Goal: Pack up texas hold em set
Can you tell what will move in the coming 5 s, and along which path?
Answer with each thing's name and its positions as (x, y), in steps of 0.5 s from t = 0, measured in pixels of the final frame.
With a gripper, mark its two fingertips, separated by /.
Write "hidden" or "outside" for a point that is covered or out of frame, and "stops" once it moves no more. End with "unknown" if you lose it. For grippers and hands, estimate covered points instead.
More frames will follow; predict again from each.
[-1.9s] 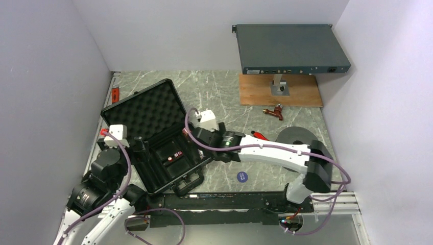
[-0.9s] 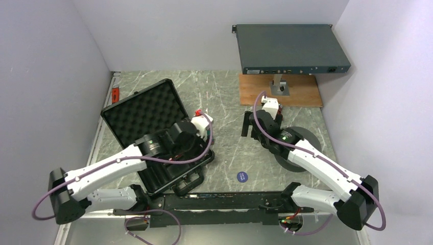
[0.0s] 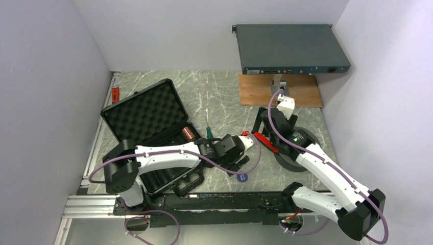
robot's left gripper: (224, 153)/(235, 168) (229, 161)/(239, 175) (236, 167)/(245, 181) (237, 169)/(246, 182) (239, 172)/(246, 181) (239, 173)/(245, 180) (236, 172)/(243, 180) (231, 171)/(237, 178) (234, 167)/(240, 175) (231, 163)/(237, 171) (211, 149)/(219, 155)

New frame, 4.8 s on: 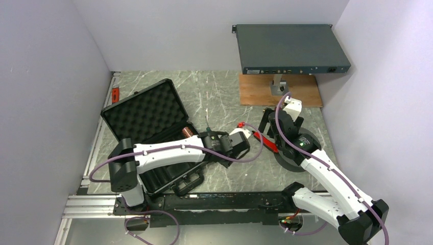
robot's left gripper: (219, 153)/(227, 160) (195, 143)/(204, 148) (178, 140)/(187, 143) (166, 140)/(176, 141) (160, 144)/(169, 143) (164, 147)/(173, 146) (167, 148)/(176, 147) (167, 148)/(176, 147) (166, 145)/(180, 143) (163, 141)/(177, 139) (142, 148)/(163, 143)
robot's right gripper: (264, 123)/(285, 128) (263, 123)/(284, 129) (261, 125)/(282, 130) (258, 127)/(279, 132) (256, 128)/(277, 132) (256, 130)/(277, 134) (256, 130)/(277, 134) (257, 131)/(277, 135) (257, 131)/(277, 135) (255, 132)/(275, 136) (235, 137)/(251, 137)

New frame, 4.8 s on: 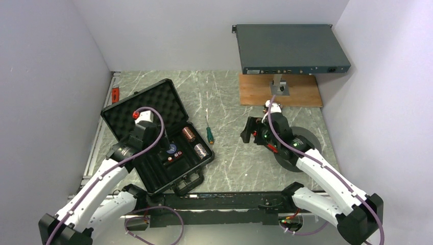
black poker case: (158, 137) (158, 137) (158, 137) (158, 137) (158, 137) (160, 136) (173, 123) (179, 118) stops
blue blind button: (171, 149) (171, 149) (171, 149) (171, 149) (171, 149) (173, 147) (184, 134) (188, 130) hidden hidden (191, 134)
green-handled screwdriver: (209, 127) (209, 127) (209, 127) hidden hidden hidden hidden hidden hidden (229, 105) (229, 105)
robot's left gripper: (150, 147)/(168, 143) (127, 143)/(150, 137) (124, 143)/(147, 140) (125, 143)/(147, 141) (126, 142)/(148, 141) (126, 142)/(149, 141) (127, 142)/(150, 140) (127, 141)/(150, 140) (127, 141)/(149, 139) (124, 141)/(147, 139) (122, 142)/(145, 139)
robot's right gripper: (242, 134)/(259, 135) (222, 148)/(237, 144) (211, 148)/(222, 144) (205, 148)/(212, 145) (207, 147)/(209, 146) (209, 145)/(209, 145) (221, 133)/(222, 133) (224, 131)/(225, 130) (215, 124)/(225, 121) (183, 145)/(191, 142) (188, 158)/(194, 154)

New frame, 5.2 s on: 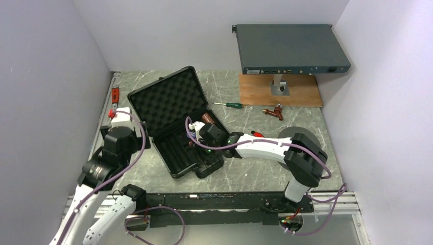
black poker case: (179, 122) (181, 127) (181, 127) (181, 127) (181, 127) (182, 127) (182, 127) (183, 129) (187, 133) (192, 138) (197, 143)
blue blind button: (191, 134) (194, 137) (194, 137) (194, 137) (194, 137) (195, 138) (195, 138) (196, 140) (198, 141) hidden hidden
robot's left gripper: (121, 137)/(145, 134) (114, 94)/(138, 90) (114, 89)/(132, 84) (124, 99)/(139, 94) (130, 95)/(145, 92) (136, 93)/(153, 90) (130, 92)/(147, 89) (135, 100)/(150, 98) (155, 98)/(169, 99) (165, 115)/(179, 116) (170, 127)/(183, 129)
robot's right gripper: (196, 162)/(201, 157) (205, 166)/(211, 159) (219, 152)/(233, 144) (239, 156)/(248, 155) (237, 155)/(244, 154) (217, 145)/(222, 143) (214, 143)/(219, 141) (224, 148)/(229, 145) (224, 149)/(229, 147) (222, 148)/(222, 148) (222, 143)/(222, 143)

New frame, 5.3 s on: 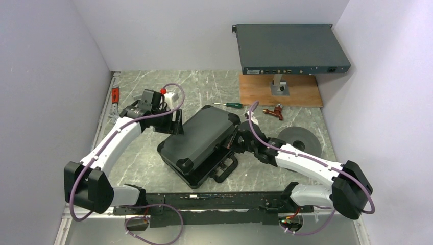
robot's left gripper: (170, 131)/(184, 133) (170, 129)/(183, 133) (176, 138)/(189, 144) (184, 147)/(196, 153) (189, 149)/(201, 155) (189, 151)/(198, 155) (191, 158)/(192, 159) (195, 163)/(195, 163) stops
robot's right gripper: (223, 143)/(223, 143) (240, 146)/(243, 147) (243, 148)/(254, 151) (240, 158)/(249, 158) (232, 156)/(240, 156) (228, 159)/(236, 158) (232, 157)/(240, 156) (224, 158)/(231, 157) (221, 165)/(224, 165) (226, 178)/(226, 178) (222, 178)/(222, 178)

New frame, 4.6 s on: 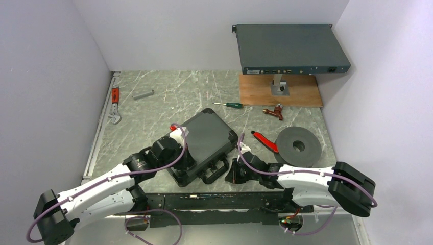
robot's right gripper: (225, 179)/(225, 179) (221, 178)/(221, 178) (219, 175)/(219, 175) (217, 172)/(218, 172) (211, 169)/(212, 169) (209, 170)/(209, 170) (210, 167)/(210, 167) (209, 167)/(210, 167) (217, 165)/(217, 165) (219, 163)/(219, 163) (215, 164)/(215, 164)

